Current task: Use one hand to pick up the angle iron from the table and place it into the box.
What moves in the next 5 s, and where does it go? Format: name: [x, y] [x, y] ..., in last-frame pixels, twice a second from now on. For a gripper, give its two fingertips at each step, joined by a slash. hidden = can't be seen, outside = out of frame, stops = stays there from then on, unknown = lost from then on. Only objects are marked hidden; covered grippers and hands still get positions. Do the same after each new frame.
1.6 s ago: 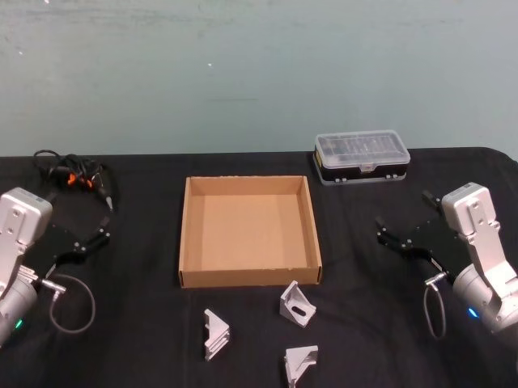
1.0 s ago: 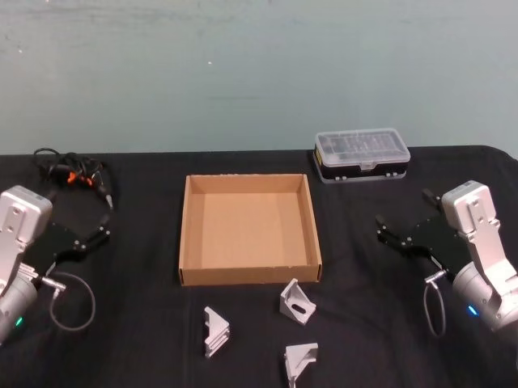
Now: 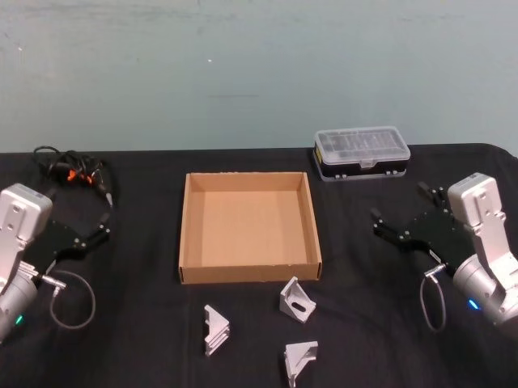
silver angle bracket: [297, 302] [297, 302] [297, 302] [297, 302] [297, 302] [297, 302] [297, 302] [296, 301] [294, 302] [292, 299] [287, 267]
robot's right gripper: [376, 212]/[420, 187] [342, 257]/[374, 220] [301, 315]/[327, 277] [285, 314]/[314, 279] [281, 307]/[311, 273] [273, 308]/[302, 273] [269, 316]/[298, 281] [269, 317]/[297, 283] [275, 309]/[291, 289] [276, 307]/[290, 290] [271, 271]/[286, 254]

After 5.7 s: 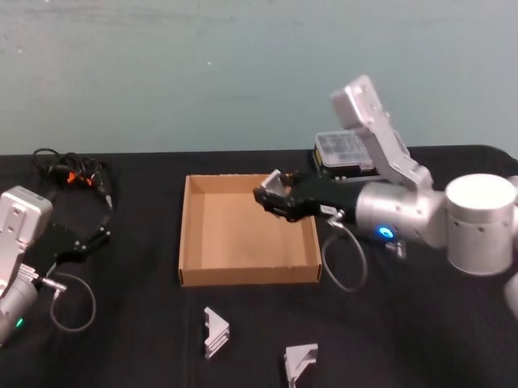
silver angle bracket: [275, 188] [259, 195] [247, 203] [252, 215] [253, 221] stops
robot's right gripper: [258, 190]/[274, 176] [233, 190]/[249, 179] [231, 204]/[247, 194] [234, 215]/[249, 204] [228, 217]/[253, 200] [224, 214]/[256, 191] [234, 219]/[262, 187] [278, 299]/[292, 254] [306, 383]/[305, 329] outside/[295, 343] outside/[289, 340]

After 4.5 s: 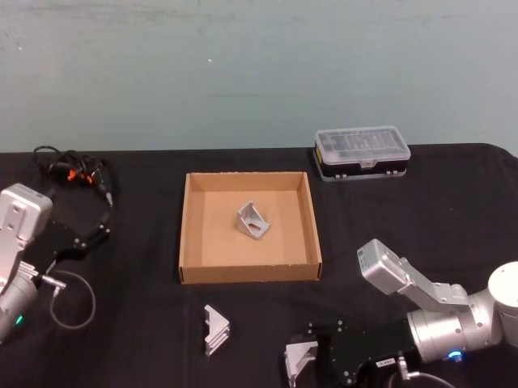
silver angle bracket: [299, 363] [299, 363] [299, 365] [299, 365] [297, 332] [287, 257] [270, 217] [265, 224] [266, 229] [267, 233] [267, 237]
robot's right gripper: outside/[295, 343] outside/[289, 340] outside/[289, 345] [290, 382]/[289, 351] [286, 352]/[288, 322] [271, 267]/[280, 243] [255, 224]/[268, 206] [252, 230]/[265, 214] [252, 231]/[265, 215] [248, 236]/[269, 210] [247, 237]/[270, 208]

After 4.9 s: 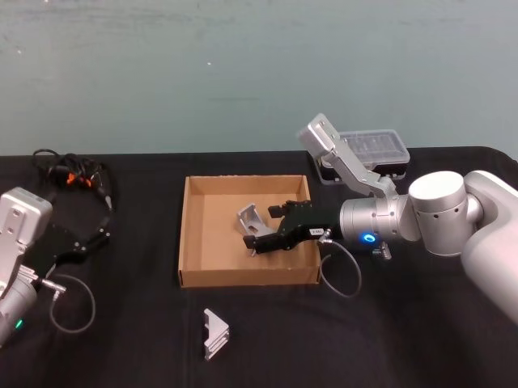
silver angle bracket: [216, 332] [216, 332] [216, 332] [216, 332] [216, 332] [216, 332] [216, 332] [216, 332] [216, 332] [215, 331] [212, 323]
robot's right gripper: [247, 237]/[270, 208] [247, 225]/[271, 195] [229, 299]/[239, 254] [221, 361]/[228, 311] [209, 356]/[220, 305] [205, 348]/[222, 300] [205, 351]/[223, 305] [201, 354]/[219, 307] [197, 358]/[214, 312] [198, 352]/[212, 316] [201, 343]/[211, 317]

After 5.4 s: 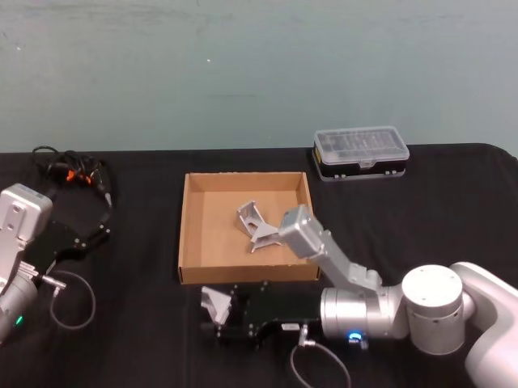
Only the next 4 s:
silver angle bracket: [216, 306] [229, 238] [225, 206] [214, 214] [216, 225] [221, 243] [230, 252] stops
robot's right gripper: [205, 328]/[215, 301] [217, 258]/[229, 234] [210, 217]/[224, 199] [200, 225]/[214, 209] [200, 230]/[215, 214] [198, 233]/[217, 211] [195, 236]/[220, 208] [197, 223]/[223, 192] [249, 221]/[280, 191]

